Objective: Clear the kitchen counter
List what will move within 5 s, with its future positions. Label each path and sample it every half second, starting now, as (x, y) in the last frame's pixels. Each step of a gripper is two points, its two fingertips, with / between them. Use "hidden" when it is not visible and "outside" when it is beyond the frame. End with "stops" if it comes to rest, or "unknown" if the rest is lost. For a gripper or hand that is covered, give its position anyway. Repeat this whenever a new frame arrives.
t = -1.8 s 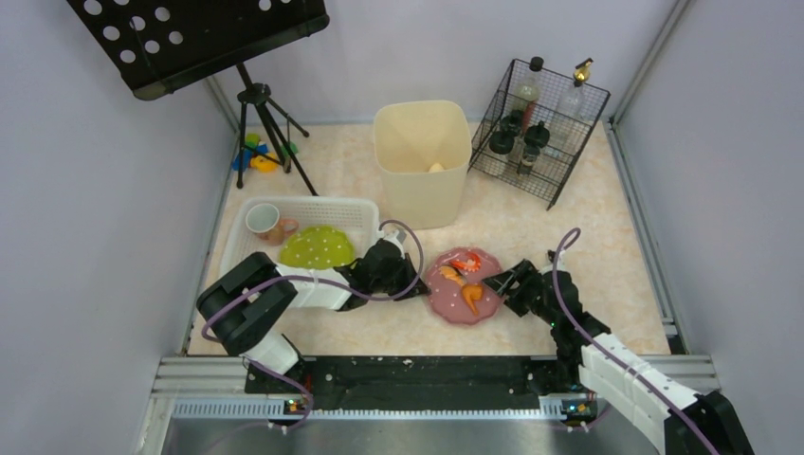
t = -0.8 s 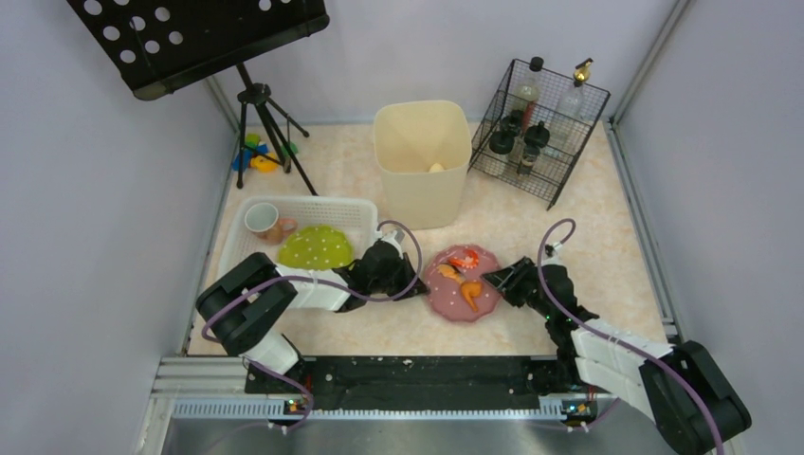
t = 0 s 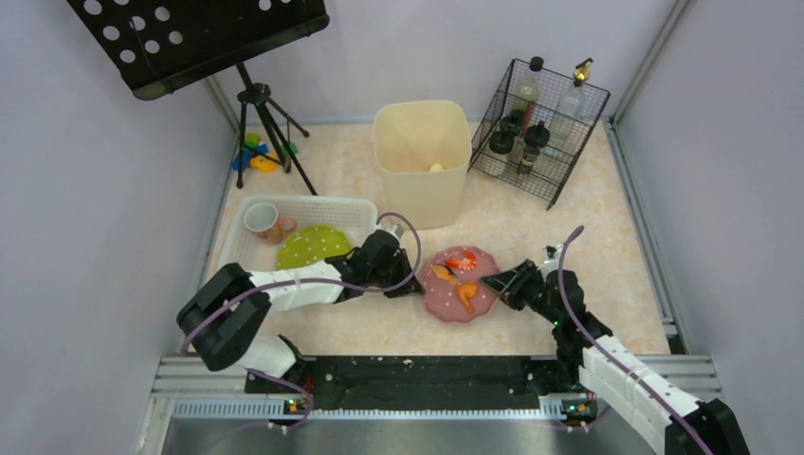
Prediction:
pink dotted plate: (460, 283) (459, 280) (459, 275) (455, 250) (450, 219) (441, 180) (431, 139) (439, 120) (441, 112) (435, 111) (423, 119)
red toy shrimp: (462, 261) (462, 257) (461, 252) (458, 225) (453, 192) (444, 152) (435, 114) (445, 96) (444, 86) (422, 114) (408, 144)
orange toy chicken wing: (466, 294) (466, 290) (466, 286) (462, 262) (458, 232) (450, 194) (439, 151) (445, 130) (447, 123) (439, 126) (425, 150)
orange toy salmon piece: (445, 274) (444, 269) (442, 265) (437, 237) (431, 205) (421, 167) (412, 127) (423, 109) (425, 103) (410, 128) hidden
robot's left gripper: (422, 291)/(423, 291) (409, 277)/(417, 276) (393, 265)/(408, 264) (365, 256)/(383, 254) (351, 256)/(368, 254) (351, 256)/(368, 254) (349, 257)/(366, 256) (346, 260)/(369, 258) (340, 259)/(368, 258) (335, 262)/(363, 263) (332, 264)/(360, 264)
robot's right gripper: (482, 277)/(485, 281) (481, 273)/(483, 277) (481, 271)/(483, 276) (479, 244)/(480, 248) (475, 219)/(476, 223) (468, 174)/(469, 180) (453, 132)/(455, 138) (466, 109)/(468, 115) (463, 107)/(467, 111) (454, 96)/(459, 98) (435, 98)/(441, 96)

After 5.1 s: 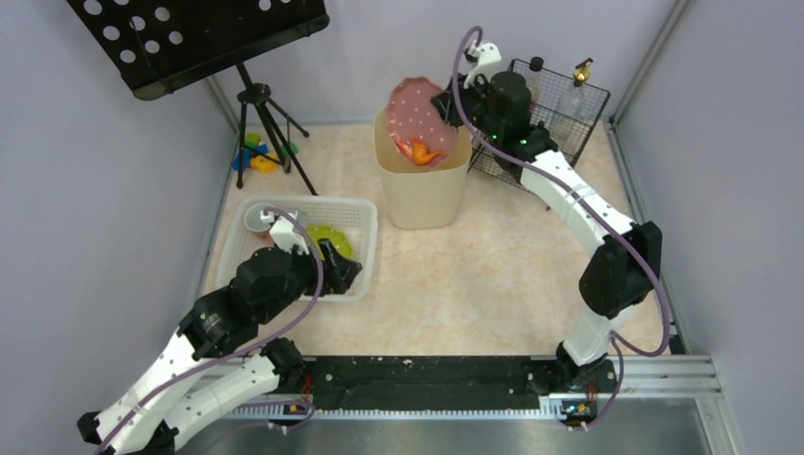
pink dotted plate: (421, 121) (415, 118) (407, 98) (382, 98) (382, 124) (360, 190) (334, 236) (321, 242) (318, 250) (314, 255) (311, 256)
robot's left gripper: (331, 264)/(360, 264) (331, 265)/(359, 265) (329, 264)/(358, 264) (317, 262)/(346, 261) (298, 258)/(327, 258) (288, 261)/(314, 260) (285, 264)/(311, 262) (281, 267)/(307, 266) stops
robot's right gripper: (431, 98)/(438, 96) (421, 96)/(428, 91) (409, 80)/(416, 75) (390, 76)/(398, 69) (404, 104)/(412, 98) (373, 166)/(379, 163) (338, 213)/(344, 210) (330, 217)/(336, 216) (327, 230)/(333, 229) (327, 235)/(333, 235) (327, 239)/(334, 240)

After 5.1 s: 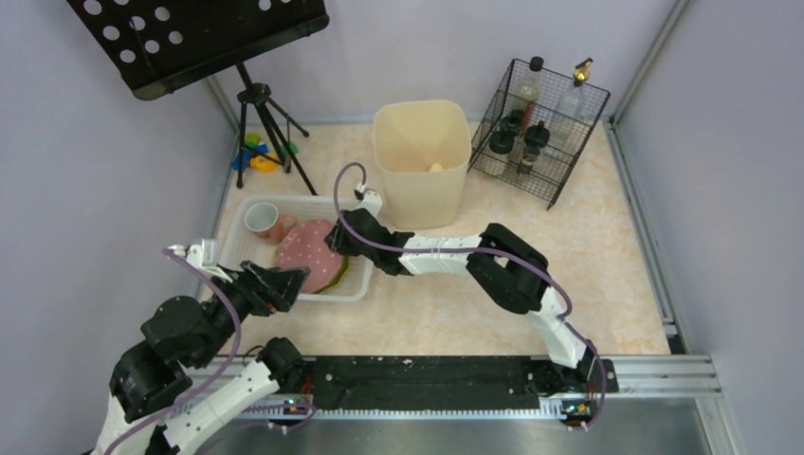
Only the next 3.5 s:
robot's left gripper: (280, 269)/(307, 267) (283, 268)/(311, 267) (286, 268)/(314, 267) (289, 269)/(317, 268) (290, 268)/(318, 267) (292, 267)/(322, 265) (303, 256)/(336, 255) (317, 245)/(351, 244)
robot's right gripper: (326, 240)/(335, 241) (327, 242)/(340, 242) (331, 239)/(345, 236) (336, 239)/(350, 236) (336, 224)/(355, 218) (342, 200)/(371, 189) (377, 221)/(414, 201) (437, 224)/(477, 209)

